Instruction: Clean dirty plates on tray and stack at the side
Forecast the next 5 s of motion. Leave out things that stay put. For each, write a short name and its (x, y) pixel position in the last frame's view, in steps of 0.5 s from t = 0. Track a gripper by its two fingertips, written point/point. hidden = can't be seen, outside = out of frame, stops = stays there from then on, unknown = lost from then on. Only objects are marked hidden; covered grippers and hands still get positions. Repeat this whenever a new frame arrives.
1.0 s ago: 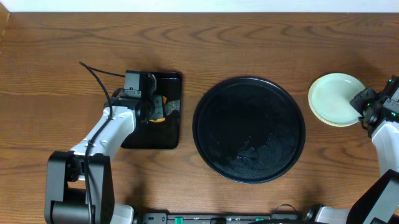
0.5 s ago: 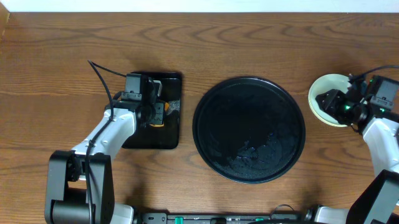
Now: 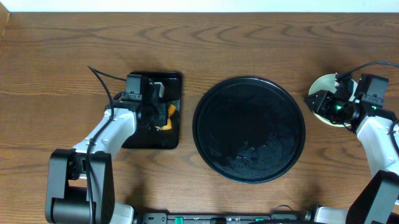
robot's left gripper: (164, 116)/(165, 116) (160, 117)/(161, 117) (158, 116)/(159, 116) (151, 116)/(160, 114) (137, 112)/(160, 110) (126, 149)/(153, 142) (115, 149)/(144, 146) stops
robot's right gripper: (306, 99)/(313, 103) (300, 101)/(307, 104) (299, 101)/(307, 105) (298, 104)/(306, 107) (271, 106)/(300, 105) (271, 124)/(301, 123) (291, 132)/(327, 130) (291, 150)/(326, 149) (292, 151)/(328, 150) (296, 127)/(333, 123) (287, 129)/(321, 126)

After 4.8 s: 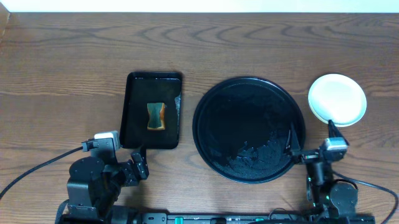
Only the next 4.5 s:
robot's left gripper: (114, 150)/(144, 147) (114, 150)/(144, 147) (114, 150)/(144, 147) (110, 147)/(140, 143) (116, 132)/(142, 129) (115, 129)/(142, 126) stops

